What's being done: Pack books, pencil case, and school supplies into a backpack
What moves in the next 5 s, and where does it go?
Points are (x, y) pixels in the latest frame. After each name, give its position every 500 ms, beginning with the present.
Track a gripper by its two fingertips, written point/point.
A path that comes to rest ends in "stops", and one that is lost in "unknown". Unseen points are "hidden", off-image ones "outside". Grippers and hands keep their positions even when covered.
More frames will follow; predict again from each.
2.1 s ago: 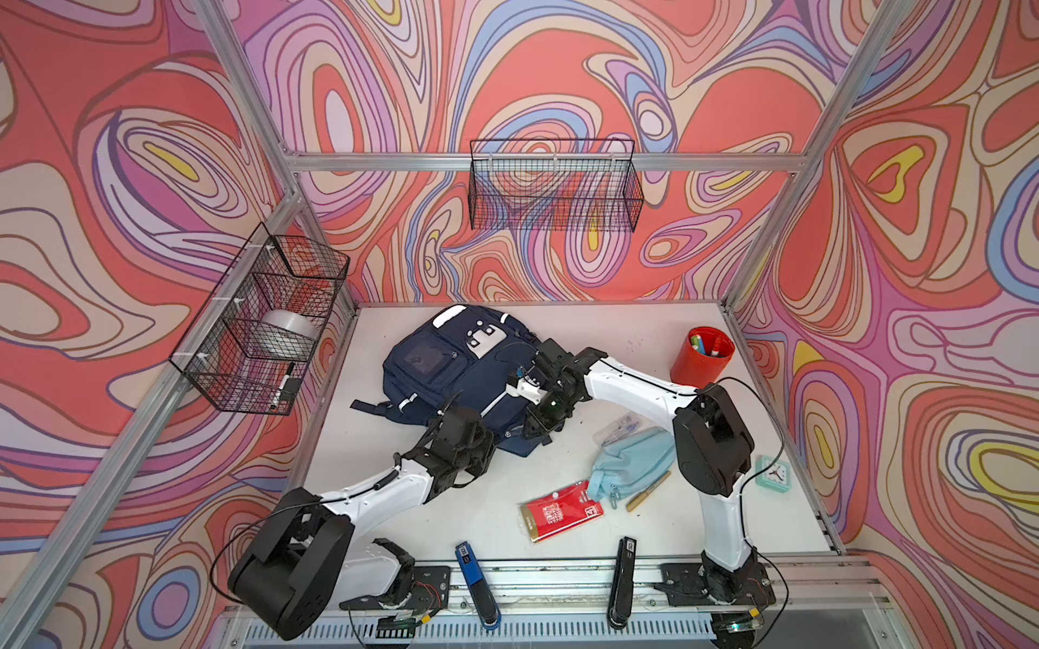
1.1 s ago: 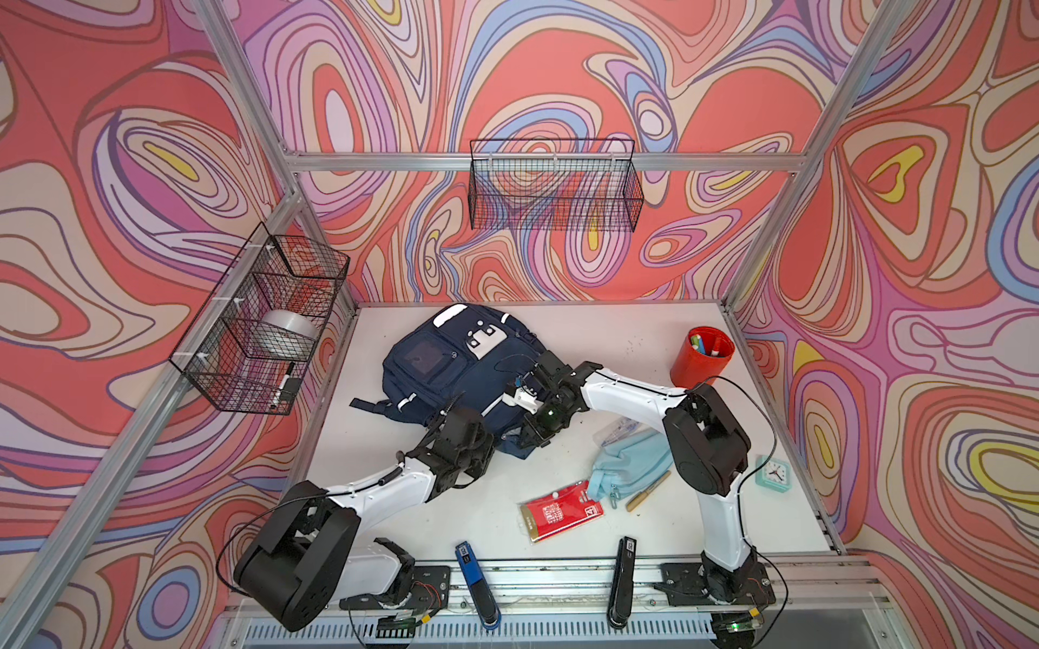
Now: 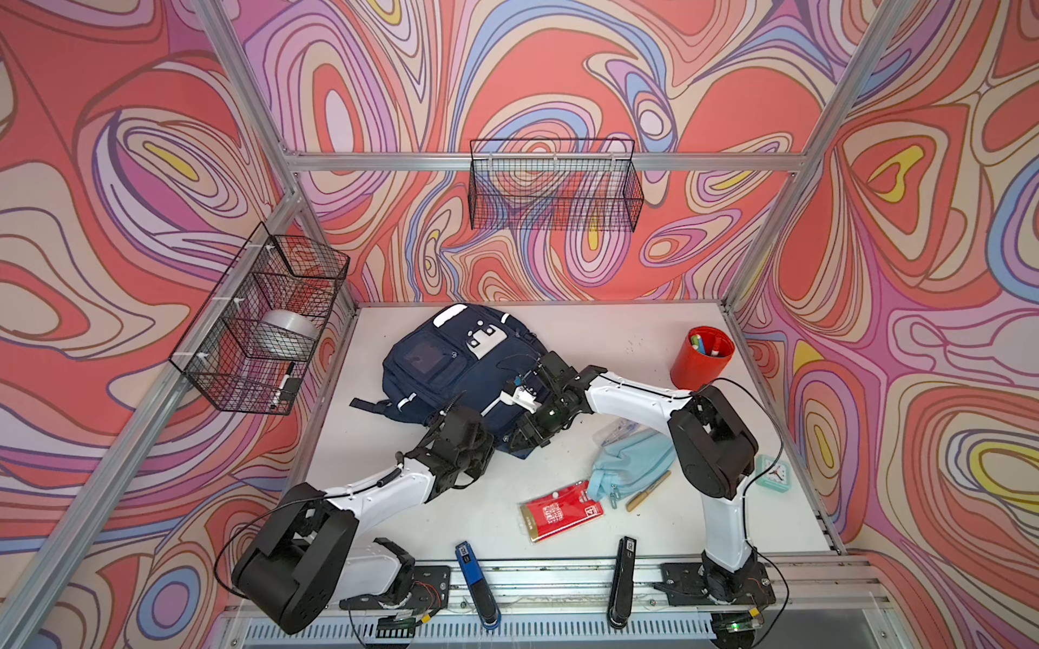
left gripper: (479, 427)/(485, 432) (479, 427)/(485, 432) (479, 427)/(485, 432) (479, 427)/(485, 432) (479, 425)/(485, 430) (474, 422)/(481, 427) (457, 420)/(464, 425) (455, 414)/(462, 420) (485, 412)/(496, 422) (496, 420)/(507, 428) (488, 421)/(496, 427)
right gripper: (513, 438)/(521, 446) (508, 445)/(514, 451) (505, 448)/(510, 453) (512, 442)/(516, 447) (521, 430)/(526, 435) (532, 417)/(536, 422) (543, 400)/(547, 405) (543, 395)/(548, 399) (531, 411)/(536, 416) (524, 422)/(529, 427) (524, 417)/(529, 422)

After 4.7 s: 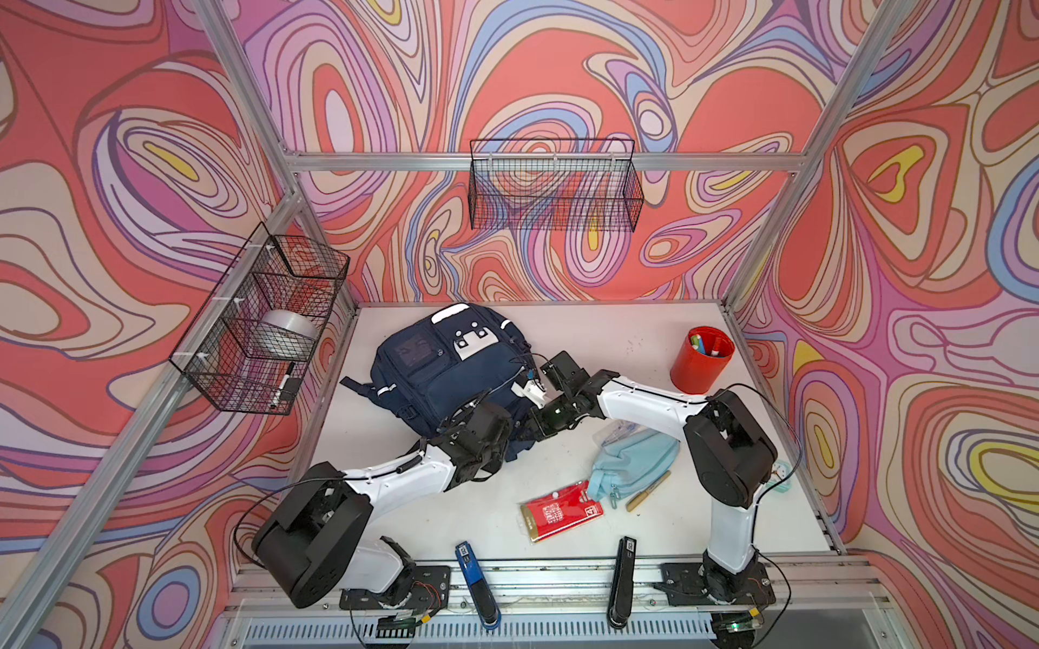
navy blue backpack: (455, 378) (453, 380) (452, 381) (451, 381) (453, 393) stops
left gripper: (497, 420)/(507, 428) (482, 422)/(489, 427) (462, 425)/(468, 429) (451, 424)/(458, 429) (480, 405)/(490, 415) (500, 415)/(509, 423) (498, 423)/(504, 429) (494, 422)/(500, 427) (482, 422)/(488, 427) stops
right gripper: (519, 428)/(524, 433) (528, 409)/(532, 414) (529, 395)/(532, 400) (528, 385)/(531, 390) (529, 402)/(532, 407) (524, 416)/(527, 421) (518, 424)/(522, 429) (519, 425)/(524, 430) (521, 411)/(526, 416) (527, 404)/(532, 409) (521, 424)/(527, 430)

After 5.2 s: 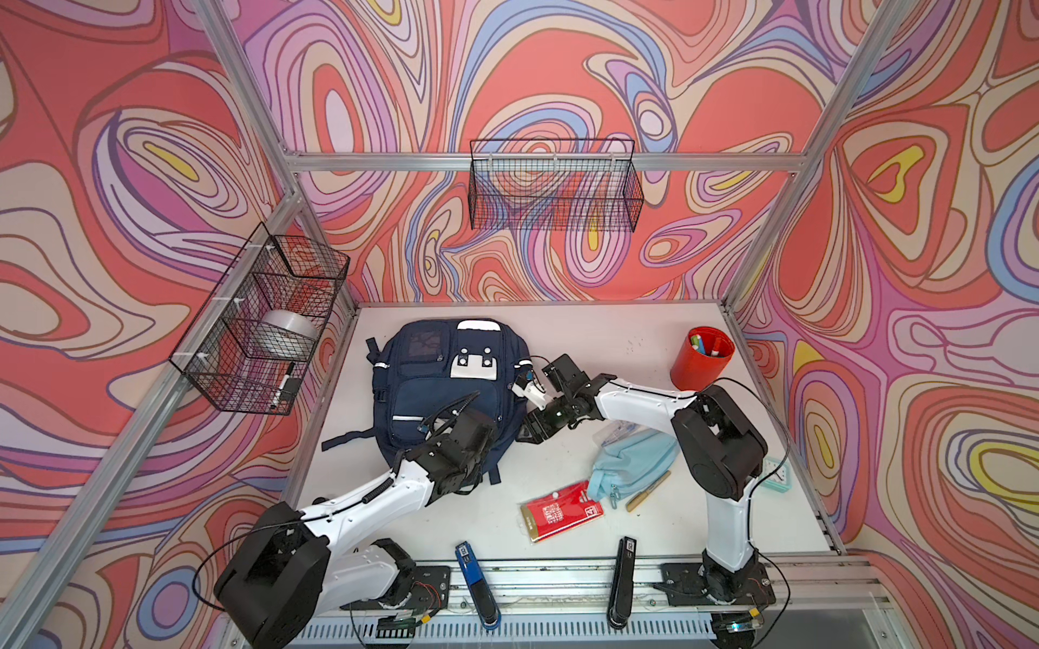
left gripper: (482, 423)/(489, 428) (481, 423)/(487, 428) (476, 422)/(482, 427) (465, 424)/(471, 429) (468, 422)/(475, 428) (486, 403)/(494, 413) (497, 376)/(503, 393) (500, 386)/(503, 401) (500, 389)/(503, 403) (500, 393)/(503, 404) (462, 373)/(467, 387)
right gripper: (518, 433)/(524, 440) (518, 433)/(524, 440) (519, 433)/(524, 438) (523, 415)/(528, 420) (530, 404)/(535, 409) (543, 386)/(550, 394) (544, 372)/(554, 382) (536, 381)/(544, 389) stops

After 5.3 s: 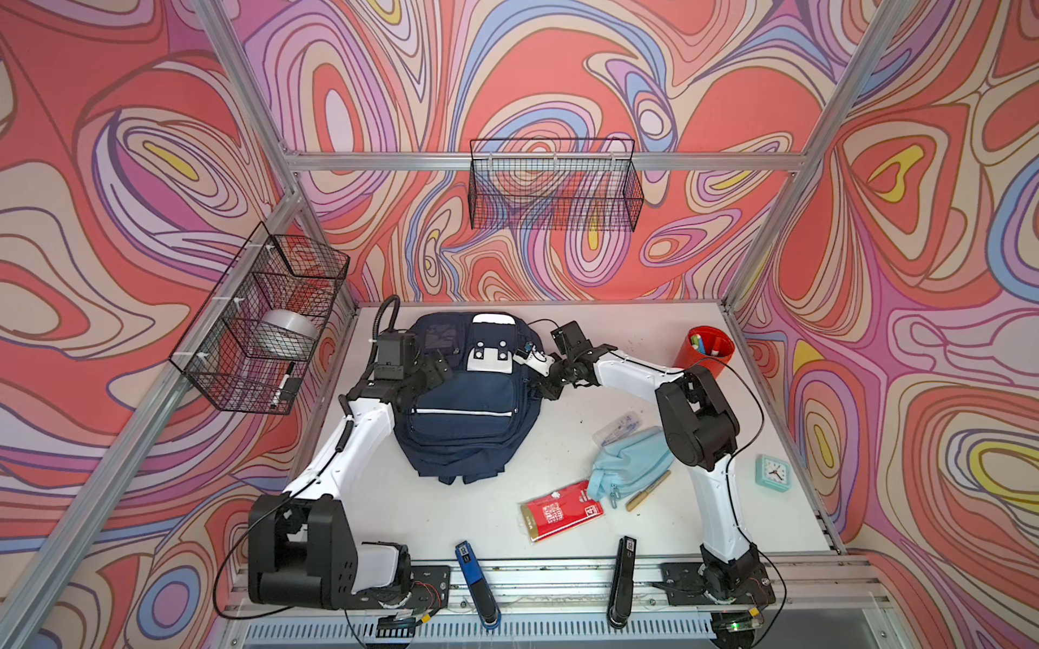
navy blue backpack: (466, 396) (472, 394) (477, 393) (476, 397) (482, 394) (484, 401) (485, 408) (486, 403) (485, 399) (484, 396) (482, 387)
left gripper: (442, 362)/(448, 378) (429, 400)/(433, 413) (433, 405)/(435, 413) (432, 409)/(434, 415) (435, 404)/(437, 411) (430, 402)/(432, 408) (433, 387)/(435, 398) (478, 391)/(476, 407) (524, 411)/(516, 426) (533, 412)/(527, 421) (531, 382)/(526, 388)
right gripper: (534, 385)/(542, 393) (542, 382)/(548, 390) (547, 390)/(553, 396) (541, 411)/(548, 419) (547, 403)/(553, 411) (546, 413)/(553, 422) (551, 419)/(558, 428) (559, 408)/(566, 415) stops

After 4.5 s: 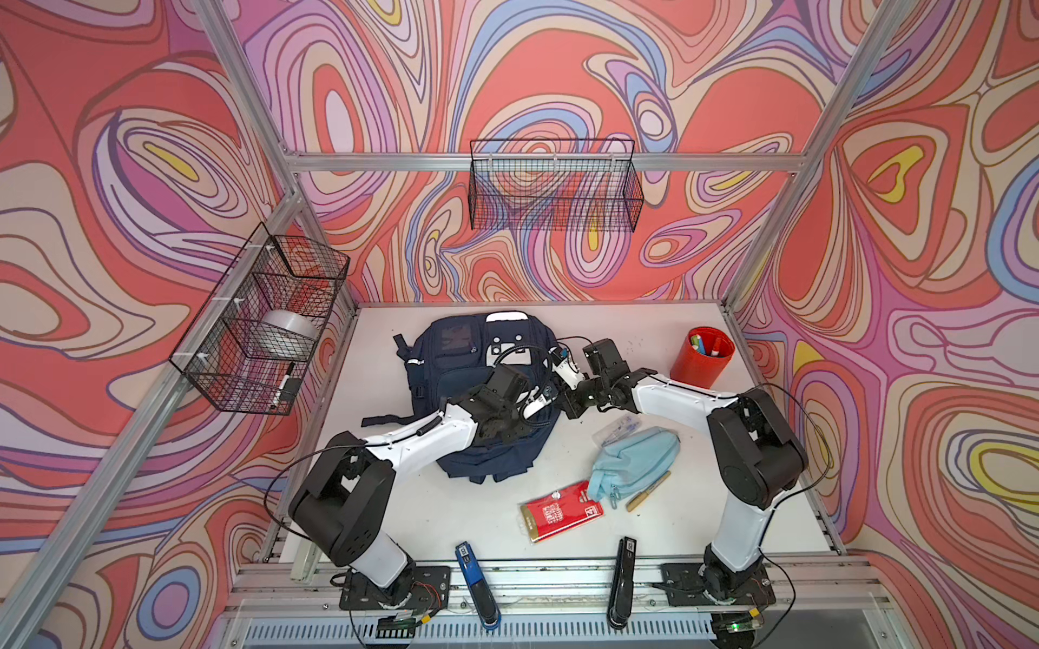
navy blue backpack: (484, 396) (482, 386) (477, 386) (476, 386) (475, 384) (474, 381) (472, 380) (471, 380) (466, 378) (470, 382) (471, 387)
left gripper: (532, 412)/(528, 420) (531, 380)/(526, 386) (525, 374)/(521, 381) (522, 364)/(518, 370) (515, 354)/(511, 361) (503, 347)/(500, 354) (497, 346)/(493, 353) (490, 346)/(487, 352) (490, 347)/(487, 354) (497, 350)/(494, 356) (523, 355)/(518, 369)
right gripper: (560, 404)/(565, 409) (560, 404)/(565, 409) (538, 427)/(543, 432) (503, 449)/(508, 454) (467, 453)/(471, 458) (436, 445)/(439, 449) (425, 445)/(428, 449) (414, 445)/(417, 449) (404, 441)/(407, 446) (445, 464)/(455, 477) (544, 426)/(551, 447)

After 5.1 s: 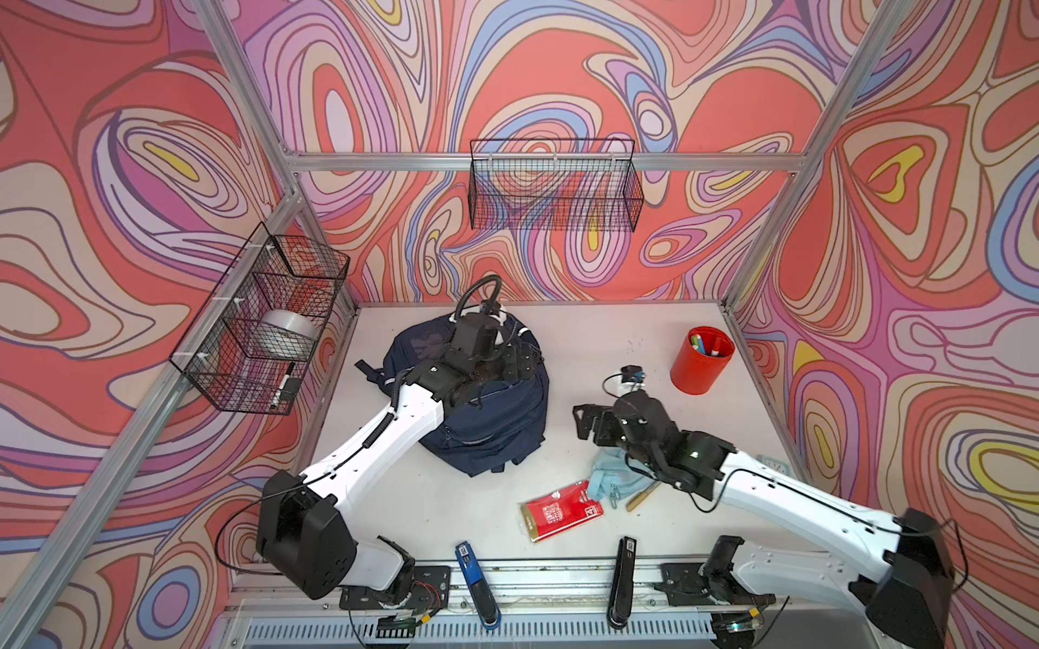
navy blue backpack: (471, 388) (469, 388) (468, 386) (466, 385) (466, 386) (474, 395) (488, 404) stops
light blue fabric pencil case: (632, 464) (632, 464) (630, 459) (629, 452) (631, 444) (606, 411) (556, 366) hidden hidden hidden hidden
left gripper: (531, 357)/(526, 373) (534, 402)/(523, 415) (532, 407)/(523, 416) (530, 402)/(523, 407) (522, 385)/(516, 390) (520, 374)/(513, 379) (524, 354)/(517, 358) (520, 350)/(513, 355) (514, 350)/(508, 355) (509, 351)/(503, 356) (508, 359)/(502, 363)
right gripper: (575, 412)/(580, 435) (637, 423)/(644, 442) (655, 426)/(661, 440) (663, 428)/(666, 436) (671, 417)/(674, 424) (645, 379)/(649, 385) (591, 338)/(592, 345) (561, 343)/(563, 350) (536, 355)/(539, 362) (519, 362)/(523, 373) (590, 370)/(585, 390)

